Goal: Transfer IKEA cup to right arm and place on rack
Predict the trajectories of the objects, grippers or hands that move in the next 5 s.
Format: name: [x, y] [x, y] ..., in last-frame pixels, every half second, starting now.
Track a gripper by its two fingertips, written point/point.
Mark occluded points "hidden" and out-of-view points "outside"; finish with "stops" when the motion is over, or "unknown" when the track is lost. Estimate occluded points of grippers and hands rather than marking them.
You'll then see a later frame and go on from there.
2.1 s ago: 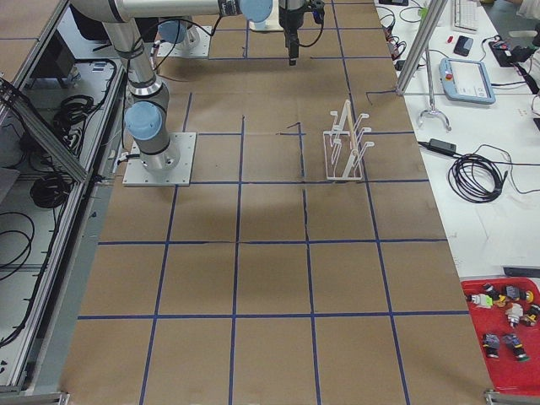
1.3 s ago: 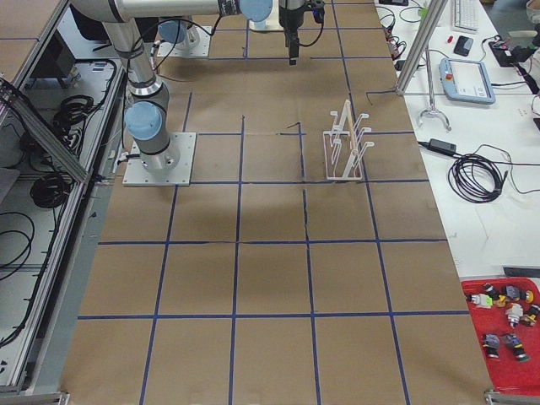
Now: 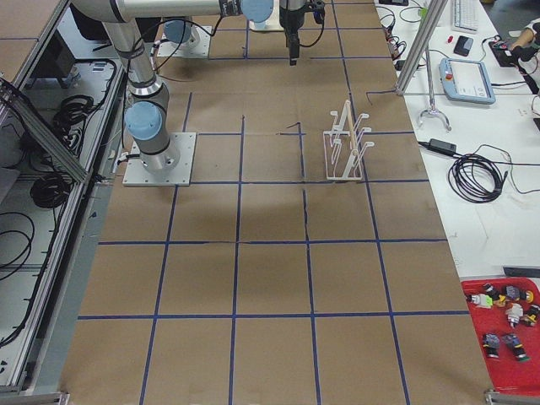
robot's left gripper: outside outside outside outside/[281, 9] [283, 7]/[282, 17] [284, 11]/[284, 20] [285, 13]/[284, 21] [286, 17]/[286, 17] [290, 5]/[290, 5] outside outside
robot's right gripper: [290, 48]/[293, 65] [290, 48]/[293, 65] [290, 48]/[293, 65] [290, 48]/[293, 65] [290, 48]/[293, 65] [290, 48]/[293, 65] [290, 48]/[293, 65] [290, 48]/[294, 65] [290, 48]/[293, 65] [293, 46]/[297, 63] [307, 23]/[306, 45]

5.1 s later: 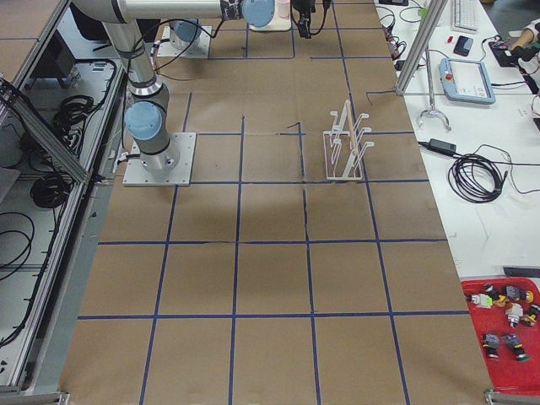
white cup: hidden hidden hidden [323, 22] [320, 27] [317, 33] [314, 37] stops
robot's left gripper: outside outside [324, 2]/[323, 2] [316, 21]/[316, 21] [309, 32]/[309, 32] stops
robot's right gripper: [313, 15]/[309, 38] [322, 8]/[312, 33] [310, 17]/[300, 41] [307, 31]/[295, 53] [310, 40]/[296, 58] [316, 38]/[302, 56] [317, 36]/[304, 54] [322, 34]/[308, 52] [326, 33]/[312, 51] [326, 32]/[312, 50] [325, 33]/[314, 47]

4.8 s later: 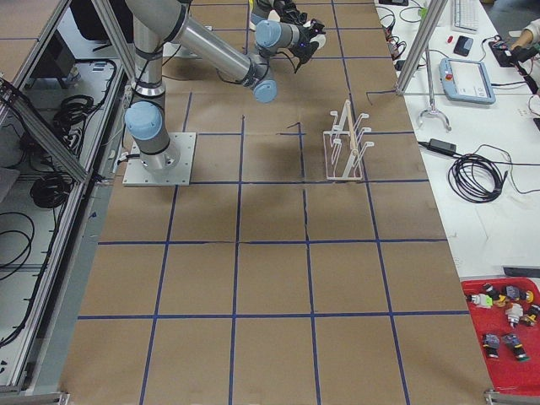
white cup: [316, 38] [316, 38] [317, 38] [320, 40] [322, 42] [334, 53] [347, 66] [359, 79] [368, 89] [376, 100] [372, 109]
robot's left gripper: [307, 34]/[306, 34] [309, 33]/[307, 33] [315, 31]/[302, 34] [319, 22]/[303, 26] [327, 9]/[313, 13] [343, 5]/[336, 10] [349, 5]/[347, 14] [327, 0]/[326, 11] outside/[301, 1] outside outside
robot's right gripper: [325, 32]/[313, 49] [324, 32]/[314, 45] [325, 32]/[315, 45] [325, 32]/[315, 45] [329, 35]/[319, 49] [342, 48]/[335, 65] [351, 58]/[350, 77] [364, 68]/[369, 83] [379, 81]/[385, 94] [382, 91]/[388, 104] [374, 98]/[379, 112]

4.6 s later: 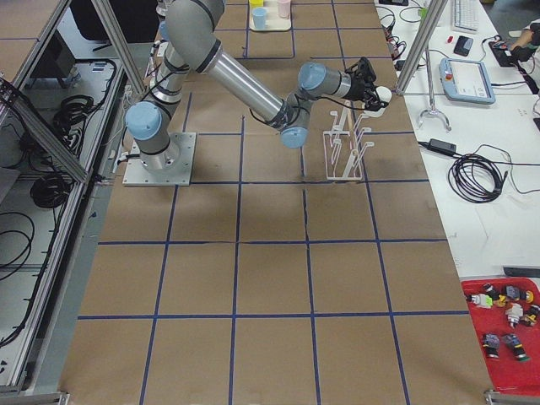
white cup: [377, 101] [372, 110] [366, 118] [361, 126] stops
light blue cup: [259, 18] [259, 18] [259, 18] [259, 18] [259, 18] [259, 18] [259, 18] [259, 18] [263, 11] [266, 4] hidden
robot's left gripper: outside outside outside outside outside/[260, 4] [263, 7]/[262, 16] [259, 11]/[257, 20] [257, 14]/[256, 20] [257, 17]/[257, 18] [265, 5]/[265, 5] outside
robot's right gripper: [382, 92]/[387, 105] [373, 99]/[379, 113] [369, 97]/[376, 116] [370, 91]/[377, 110] [370, 68]/[378, 88] [363, 40]/[367, 64] [352, 21]/[350, 48] [349, 14]/[342, 40] [346, 16]/[338, 41] stops

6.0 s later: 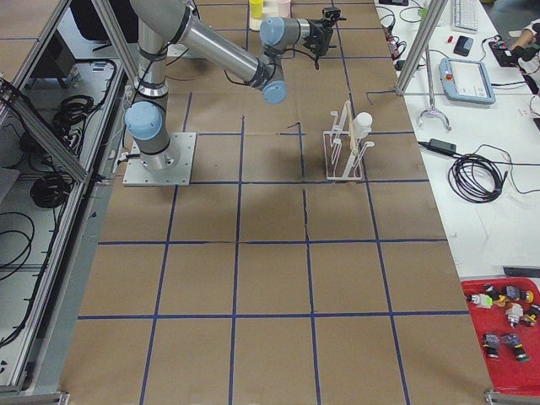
light blue cup: hidden hidden [335, 7] [332, 9] [327, 13] [324, 17] [326, 23] stops
robot's left gripper: outside outside outside [322, 13]/[322, 13] [318, 19]/[318, 19] stops
robot's right gripper: [346, 21]/[337, 45] [345, 22]/[336, 46] [343, 20]/[333, 43] [343, 21]/[333, 43] [343, 23]/[332, 45] [337, 26]/[326, 46] [335, 22]/[322, 41] [334, 22]/[322, 40] [336, 19]/[323, 38] stops

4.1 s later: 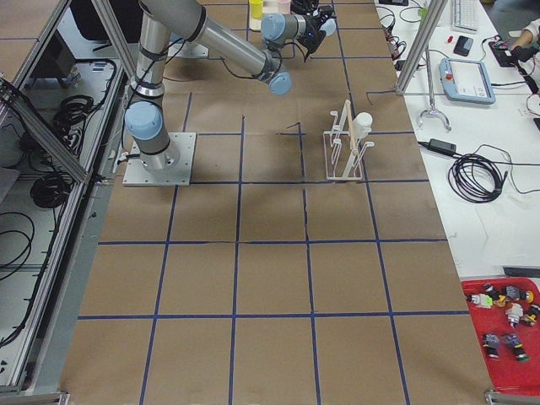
light blue cup: [327, 25] [327, 25] [327, 24] [327, 24] [328, 25] [329, 25] [335, 30] [347, 42] [359, 56] [369, 90] [372, 108]
robot's left gripper: [317, 22]/[316, 22] [317, 22]/[316, 22] [317, 21]/[316, 21] [317, 21]/[316, 21] [319, 20]/[314, 21] [322, 18]/[311, 20] [329, 1]/[312, 7] outside outside outside outside
robot's right gripper: [336, 18]/[323, 37] [338, 17]/[325, 36] [338, 16]/[326, 35] [337, 20]/[328, 33] [337, 20]/[328, 33] [337, 19]/[328, 33] [342, 22]/[333, 36] [355, 31]/[349, 48] [365, 47]/[365, 65] [379, 83]/[382, 98] [385, 112]/[389, 125]

